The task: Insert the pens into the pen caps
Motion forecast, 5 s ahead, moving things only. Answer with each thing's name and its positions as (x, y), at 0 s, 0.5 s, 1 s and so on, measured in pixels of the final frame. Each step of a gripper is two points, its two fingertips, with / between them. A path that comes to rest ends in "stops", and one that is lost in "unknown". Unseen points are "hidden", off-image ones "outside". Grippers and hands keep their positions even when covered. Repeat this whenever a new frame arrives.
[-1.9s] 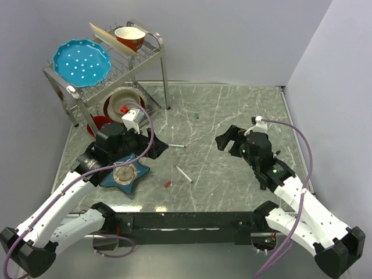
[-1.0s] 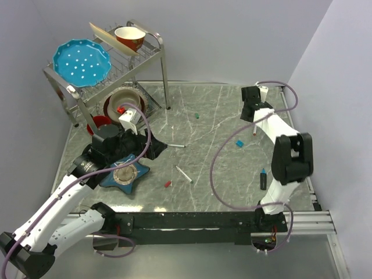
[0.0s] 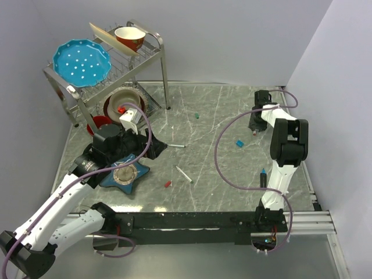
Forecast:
white pen with red tip: (255, 125) (253, 124) (242, 124) (225, 127) (213, 146) (201, 154) (195, 155) (193, 157) (193, 161) (193, 162) (199, 158)
robot's left gripper: (150, 139)/(166, 145) (148, 139)/(165, 144) (146, 138)/(163, 143) (150, 143)/(166, 144) (160, 149)/(175, 146) (176, 149)/(187, 146) (186, 147)/(196, 144) (196, 149)/(196, 149) (198, 151)/(198, 151) (196, 149)/(196, 149) (173, 142)/(181, 134)
robot's right gripper: (253, 129)/(259, 131) (253, 129)/(255, 130) (242, 130)/(243, 131) (223, 129)/(224, 129) (212, 150)/(214, 150) (202, 158)/(203, 158) (194, 158)/(195, 158) (189, 159)/(196, 158) (188, 165)/(192, 164) (188, 165)/(189, 165) (195, 163)/(196, 163)

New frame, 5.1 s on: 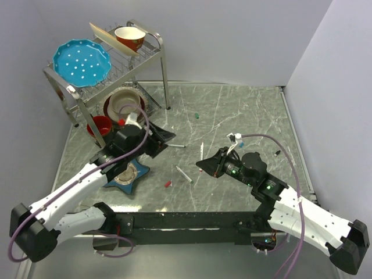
white pen with red tip: (201, 157) (208, 156) (214, 156) (219, 154) (219, 153) (219, 152) (221, 152) (222, 152) (224, 152) (232, 151) (239, 151)
robot's left gripper: (167, 145)/(174, 135) (159, 170)/(164, 156) (164, 181)/(170, 170) (165, 183)/(171, 173) (165, 185)/(171, 175) (163, 187)/(170, 177) (162, 187)/(169, 178) (163, 187)/(168, 183) (177, 164)/(183, 162) (184, 155)/(190, 158) (187, 162)/(191, 166)
robot's right gripper: (197, 162)/(198, 162) (204, 161)/(205, 160) (210, 160)/(212, 160) (214, 159)/(215, 159) (214, 157)/(215, 156) (214, 156)/(215, 156) (215, 156)/(216, 156) (215, 156)/(217, 155) (218, 156)/(220, 155) (226, 154)/(227, 154) (232, 153)/(234, 153)

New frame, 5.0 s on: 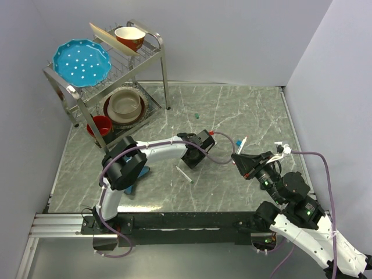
white pen with red tip: (239, 151) (239, 151) (239, 151) (242, 152) (245, 153) (246, 153) (246, 153) (246, 153) (246, 154) (226, 160) (207, 163)
red pen cap: hidden (188, 163) (188, 163) (188, 163) (188, 163) (188, 163) (188, 163) (188, 163) (188, 165) (189, 149) (189, 141)
robot's left gripper: (187, 162)/(191, 166) (182, 153)/(196, 164) (175, 142)/(188, 137) (177, 160)/(186, 150) (184, 162)/(191, 154) (184, 164)/(190, 156) (184, 166)/(189, 159) (184, 166)/(188, 162) (185, 165)/(186, 164) (187, 148)/(188, 147) (188, 136)/(189, 135)
robot's right gripper: (232, 153)/(234, 153) (232, 153)/(234, 153) (232, 153)/(233, 153) (235, 155)/(236, 154) (238, 155)/(239, 155) (238, 156)/(240, 156) (238, 156)/(240, 155) (239, 156)/(241, 156) (239, 157)/(241, 156) (220, 164)/(221, 164) (198, 169)/(199, 168)

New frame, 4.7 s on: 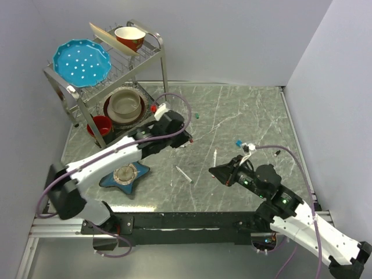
white pen with red tip: (214, 163) (200, 163) (189, 163) (189, 162) (188, 160) (187, 161) (185, 161) (184, 160) (185, 160) (186, 156) (186, 154)
red pen cap: (191, 140) (188, 141) (186, 142) (186, 144) (186, 146) (184, 144) (183, 142) (182, 143) (182, 146) (183, 144) (183, 139)
robot's left gripper: (189, 138)/(190, 137) (185, 138)/(187, 137) (184, 138)/(186, 137) (185, 138)/(187, 138) (185, 141)/(186, 141) (181, 140)/(182, 139) (181, 138)/(183, 138) (181, 140)/(182, 139) (181, 143)/(183, 143) (181, 144)/(183, 144) (173, 151)/(188, 149)
robot's right gripper: (209, 168)/(210, 168) (192, 170)/(193, 169) (186, 170)/(187, 169) (185, 170)/(186, 169) (184, 166)/(185, 166) (183, 167)/(184, 167) (182, 169)/(183, 168) (181, 168)/(182, 167) (183, 165)/(184, 164) (185, 164)/(186, 163) (183, 158)/(184, 157)

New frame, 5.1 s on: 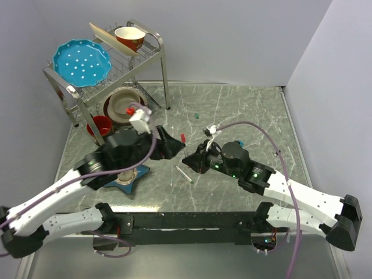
white pen with red tip: (185, 153) (184, 167) (184, 170) (185, 172) (188, 168) (191, 163) (194, 156) (197, 148) (201, 145) (207, 153) (210, 159)
red pen cap: (183, 138) (181, 154) (180, 157) (183, 158) (185, 155) (188, 150) (190, 143) (192, 136) (198, 133) (205, 143) hidden
robot's left gripper: (169, 144)/(184, 144) (173, 140)/(183, 150) (179, 143)/(186, 150) (188, 150)/(188, 150) (190, 150)/(190, 150) (191, 146)/(191, 146) (197, 143)/(197, 143) (196, 134)/(196, 134) (183, 123)/(195, 123) (152, 134)/(171, 135) (141, 140)/(161, 140)
robot's right gripper: (183, 159)/(184, 158) (180, 174)/(181, 173) (180, 177)/(180, 176) (181, 177)/(181, 176) (184, 173)/(185, 171) (189, 167)/(190, 166) (195, 162)/(196, 161) (196, 155)/(197, 154) (198, 151)/(199, 150) (206, 164)/(207, 164) (209, 163)/(211, 164)

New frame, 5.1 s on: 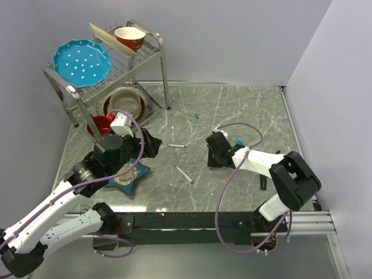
robot's left gripper: (141, 139)/(160, 140) (136, 140)/(155, 142) (130, 146)/(148, 150) (128, 148)/(146, 152) (130, 149)/(147, 153) (143, 154)/(160, 152) (153, 164)/(166, 155) (163, 162)/(173, 155) (173, 162)/(179, 158) (179, 159)/(179, 159) (179, 156)/(180, 156)
robot's right gripper: (209, 163)/(211, 163) (205, 162)/(211, 162) (182, 168)/(187, 166) (180, 175)/(185, 172) (181, 180)/(185, 177) (186, 180)/(186, 180) (188, 177)/(188, 177) (184, 172)/(184, 172) (181, 169)/(181, 169) (177, 171)/(182, 169) (178, 172)/(179, 172)

